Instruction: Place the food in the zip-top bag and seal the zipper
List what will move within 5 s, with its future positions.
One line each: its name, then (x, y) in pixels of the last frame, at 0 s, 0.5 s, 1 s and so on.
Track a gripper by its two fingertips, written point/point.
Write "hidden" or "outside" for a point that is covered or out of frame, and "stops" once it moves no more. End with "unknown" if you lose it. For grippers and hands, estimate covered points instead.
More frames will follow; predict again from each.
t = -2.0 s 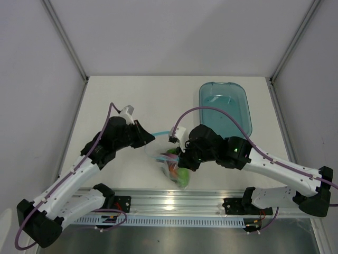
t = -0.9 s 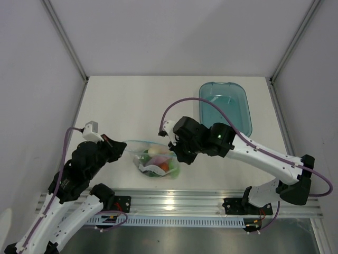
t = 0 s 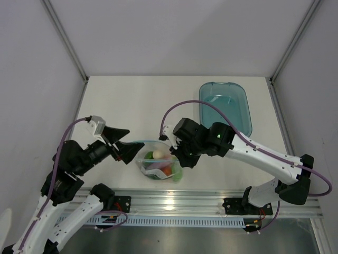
clear zip-top bag with toy food: (158, 160) (158, 160) (160, 162) (162, 164) (164, 165) (165, 166) (166, 168) (166, 167) (167, 166) (163, 172) (161, 178)
robot's left gripper: (130, 130)/(144, 142) (156, 137)/(162, 160) (169, 141)/(170, 164) (175, 142)/(174, 165) (175, 145)/(174, 164) (171, 151)/(172, 159) (171, 156)/(171, 157) (168, 158)/(168, 158) (165, 160)/(165, 160) (163, 164)/(163, 164) (162, 168)/(162, 168)
robot's right gripper: (182, 164)/(182, 164) (181, 163)/(181, 163) (181, 163)/(181, 163) (181, 164)/(181, 164) (183, 163)/(183, 163) (182, 163)/(184, 160) (186, 166)/(191, 158) (187, 162)/(187, 162) (184, 148)/(184, 148) (184, 153)/(190, 146) (179, 159)/(180, 157)

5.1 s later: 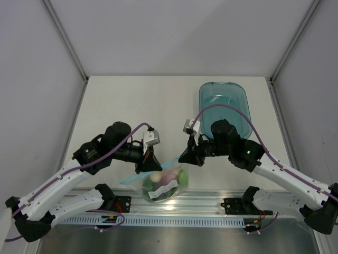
robot's left gripper: (162, 169)/(162, 169) (161, 159)/(164, 175) (172, 155)/(175, 175) (175, 163)/(176, 175) (173, 170)/(173, 170) (173, 167)/(173, 167) (174, 168)/(174, 168) (175, 168)/(175, 168) (175, 168)/(175, 168) (175, 168)/(175, 168) (170, 153)/(174, 164)
robot's right gripper: (179, 159)/(179, 159) (177, 161)/(177, 161) (175, 167)/(175, 167) (177, 164)/(177, 164) (176, 161)/(182, 151) (184, 160)/(189, 153) (182, 160)/(184, 154) (185, 162)/(185, 157) (182, 165)/(182, 163) (178, 164)/(178, 164) (175, 162)/(175, 162)

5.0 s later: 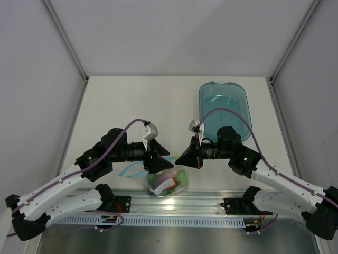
robot's left gripper: (170, 153)/(174, 164) (174, 150)/(176, 157) (177, 152)/(178, 157) (178, 155)/(178, 155) (176, 154)/(176, 154) (173, 155)/(173, 155) (174, 155)/(174, 155) (174, 155)/(174, 155) (173, 151)/(173, 151) (170, 151)/(170, 151) (171, 154)/(171, 154)
robot's right gripper: (175, 162)/(175, 162) (175, 160)/(175, 160) (175, 161)/(175, 161) (175, 161)/(175, 161) (177, 155)/(177, 155) (177, 159)/(179, 155) (174, 167)/(175, 161) (171, 163)/(171, 163) (171, 152)/(171, 152) (171, 154)/(171, 154) (171, 162)/(173, 157)

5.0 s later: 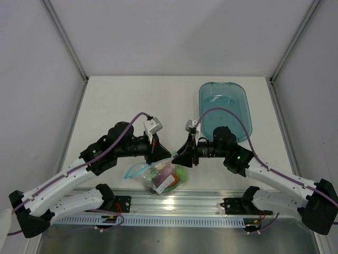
robot's right gripper: (171, 161)/(172, 157) (170, 160)/(170, 160) (169, 153)/(169, 153) (172, 149)/(172, 149) (173, 158)/(173, 153) (169, 157)/(169, 157) (167, 159)/(167, 159) (169, 148)/(169, 148) (170, 153)/(171, 150) (169, 155)/(169, 150) (167, 157)/(166, 155)

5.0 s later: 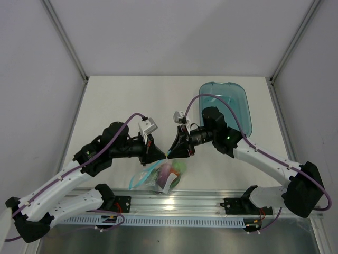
robot's right gripper: (167, 157)/(167, 155) (165, 159)/(165, 159) (166, 161)/(165, 159) (164, 157)/(164, 157) (166, 149)/(166, 149) (168, 148)/(168, 147) (169, 155)/(168, 149) (165, 155)/(164, 153) (163, 157)/(163, 156) (162, 155)/(162, 155) (162, 151)/(162, 151)

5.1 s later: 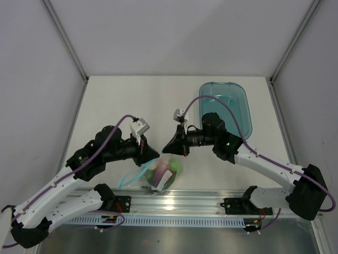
clear zip-top bag with toy food: (156, 174) (156, 173) (157, 171) (156, 173) (156, 174) (155, 176) (156, 175) (157, 174) (158, 173) (161, 171) (165, 170)
robot's left gripper: (159, 155)/(159, 155) (158, 155)/(158, 155) (158, 156)/(158, 156) (157, 159)/(157, 159) (157, 159)/(157, 159) (157, 160)/(157, 160) (157, 160)/(157, 160) (157, 159)/(157, 159) (156, 159)/(156, 159) (155, 159)/(155, 159) (153, 159)/(153, 159)
robot's right gripper: (163, 150)/(163, 150) (166, 146)/(166, 146) (170, 145)/(170, 145) (168, 150)/(170, 143) (162, 154)/(162, 146) (162, 159)/(162, 155) (162, 158)/(162, 157) (163, 156)/(163, 156) (168, 153)/(168, 153) (171, 151)/(171, 151) (178, 148)/(178, 148)

